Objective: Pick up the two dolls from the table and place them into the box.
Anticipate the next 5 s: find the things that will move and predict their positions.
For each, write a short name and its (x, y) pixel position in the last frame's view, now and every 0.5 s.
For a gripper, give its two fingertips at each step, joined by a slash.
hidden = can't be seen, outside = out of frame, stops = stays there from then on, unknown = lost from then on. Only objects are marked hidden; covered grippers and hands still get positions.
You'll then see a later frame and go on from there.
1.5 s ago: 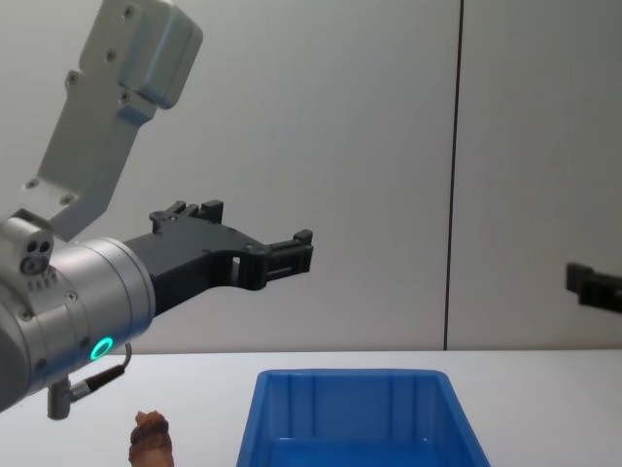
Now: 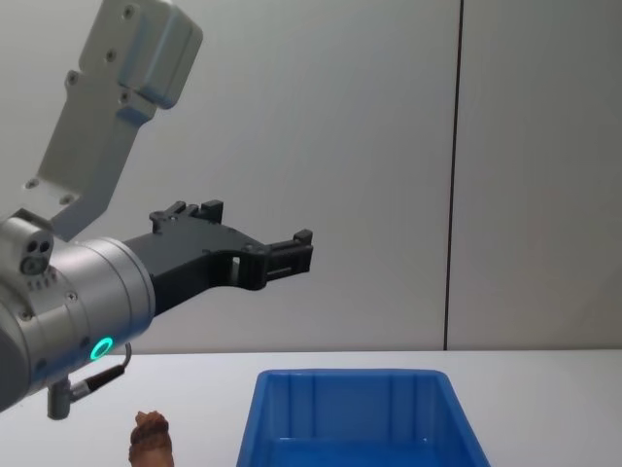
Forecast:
pink pig figurine: hidden hidden hidden hidden (581, 341) (501, 377) (428, 445) hidden hidden hidden hidden
robot's right gripper: outside outside outside outside (583, 380)/(608, 365) (480, 374)/(503, 359) (416, 400)/(452, 375) (424, 412)/(486, 373) (511, 437)/(575, 403) outside outside

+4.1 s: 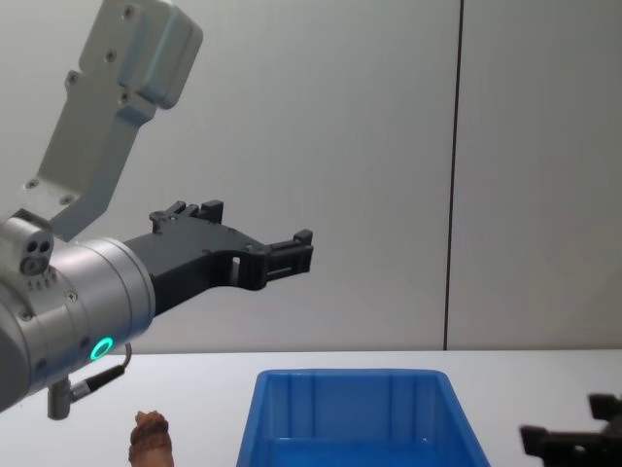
round blue toy: hidden hidden hidden hidden hidden (578, 462) (535, 369) (434, 342) hidden hidden hidden
robot's right gripper: (526, 446)/(591, 413) outside outside outside outside outside/(588, 460) (521, 367)/(539, 358) (421, 342)/(438, 334) (369, 381)/(417, 356) (404, 367)/(467, 339) (481, 372)/(543, 346)

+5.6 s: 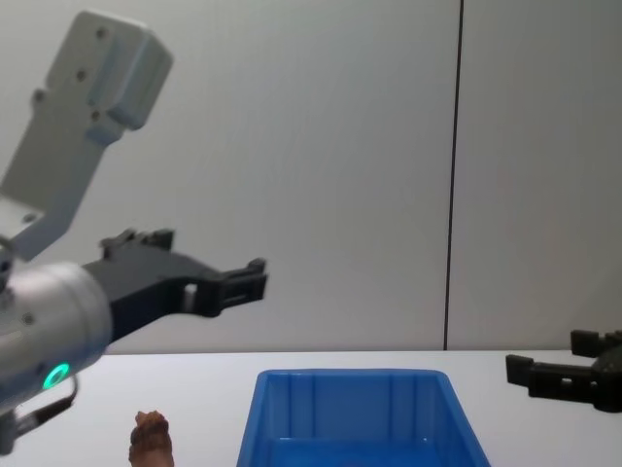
brown lion figurine: (152, 451) (152, 451) (152, 451) (152, 451) (152, 451) (160, 451) (170, 449) (174, 411) (215, 314) (293, 304) (406, 436)
robot's left gripper: (167, 237)/(252, 266) (80, 314)/(175, 333) (63, 388)/(158, 402) (92, 424)/(180, 440) (106, 456)/outside outside outside (148, 437)/(174, 444) (191, 336)/(216, 344) (266, 327)/(291, 335) (280, 338)/(338, 358)

